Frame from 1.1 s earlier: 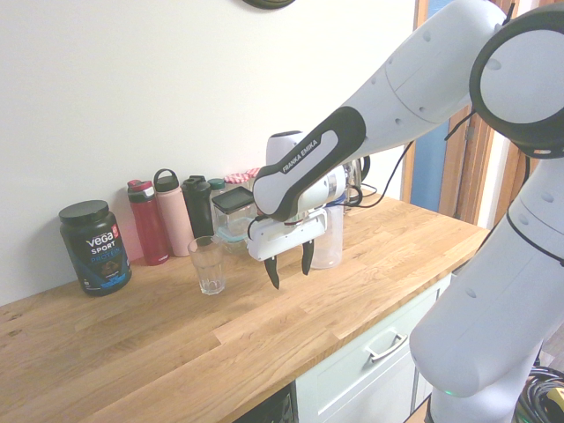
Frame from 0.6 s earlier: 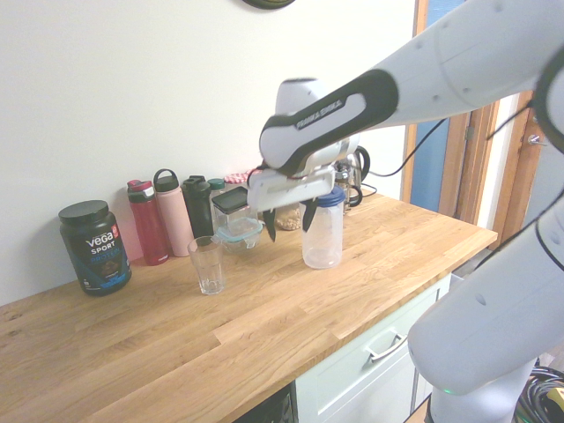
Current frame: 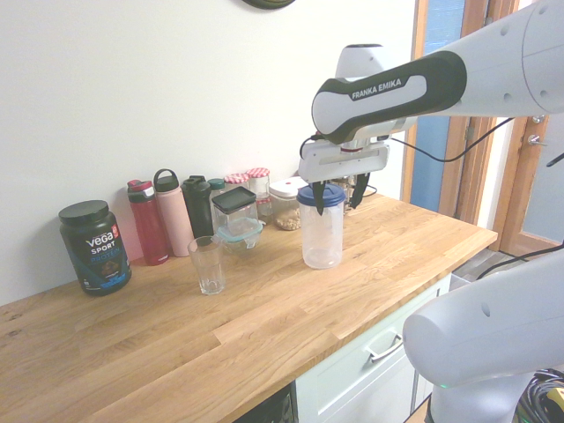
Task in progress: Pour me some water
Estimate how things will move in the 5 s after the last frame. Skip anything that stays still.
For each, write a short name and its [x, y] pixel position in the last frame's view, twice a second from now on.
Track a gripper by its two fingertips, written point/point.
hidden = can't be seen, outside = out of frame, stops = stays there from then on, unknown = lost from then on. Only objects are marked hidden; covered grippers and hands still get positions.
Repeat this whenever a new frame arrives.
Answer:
clear plastic pitcher with blue lid: [322, 226] [322, 226] [322, 226] [321, 226] [321, 226] [308, 219] [286, 207] [251, 224] [246, 226] [248, 222] [262, 218]
robot gripper: [320, 215]/[354, 209] [319, 225]/[349, 217] [318, 229]/[343, 222] [323, 229]/[340, 223] [329, 229]/[336, 226] [321, 218]/[325, 215] [303, 200]/[307, 197] [268, 211]/[273, 208] [258, 209]/[262, 207] [254, 204]/[258, 200] [266, 198]/[269, 195]

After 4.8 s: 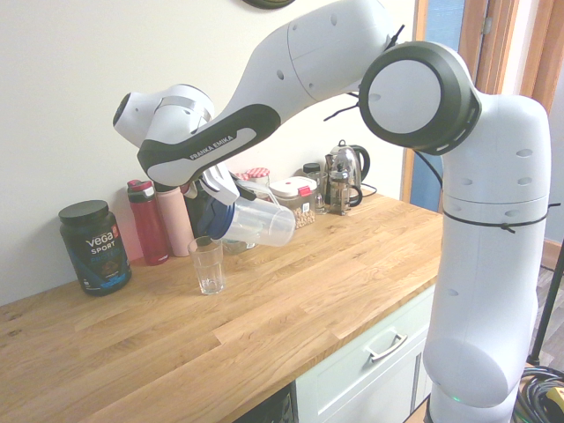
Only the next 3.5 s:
clear plastic pitcher with blue lid: [250, 220] [279, 213] [307, 206] [314, 204] [322, 201] [332, 204] [330, 215] [330, 221]
robot gripper: [252, 200]/[256, 197] [286, 195]/[290, 192] [320, 190]/[324, 188] [327, 196]/[331, 193] [331, 203]/[334, 201] [339, 209]/[342, 207] [337, 219]/[341, 216] [337, 224]/[340, 221]

